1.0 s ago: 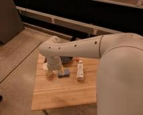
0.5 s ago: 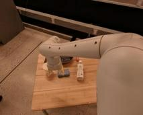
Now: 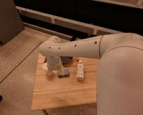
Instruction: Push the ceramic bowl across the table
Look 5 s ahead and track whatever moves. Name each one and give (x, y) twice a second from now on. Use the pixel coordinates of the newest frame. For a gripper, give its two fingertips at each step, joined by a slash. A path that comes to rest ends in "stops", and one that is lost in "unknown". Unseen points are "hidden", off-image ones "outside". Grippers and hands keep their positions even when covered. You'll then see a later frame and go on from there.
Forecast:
robot's right gripper: (50, 76)/(64, 74) (50, 76)/(64, 74) (50, 76)/(64, 74) (50, 73)/(63, 72) (48, 70)/(62, 69) (47, 71)/(62, 69) (56, 68)/(69, 68) (60, 65)/(72, 66) (60, 65)/(72, 66) (61, 68)/(72, 68) (62, 66)/(72, 66)

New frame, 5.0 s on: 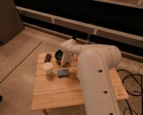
dark ceramic bowl: (64, 56) (64, 55) (65, 52) (65, 52) (65, 52) (65, 51) (65, 50) (64, 50) hidden hidden (62, 45)
small red-orange fruit: (78, 59) hidden (78, 59) hidden hidden (78, 59) (77, 58) (77, 55) stops
robot's right gripper: (62, 66)/(72, 66) (62, 62)/(72, 61) (60, 55)/(70, 53) (63, 58)/(74, 57) (64, 62)/(74, 62) (64, 58)/(73, 58) (65, 56)/(74, 55) (65, 53)/(74, 52) (64, 54)/(73, 53) stops

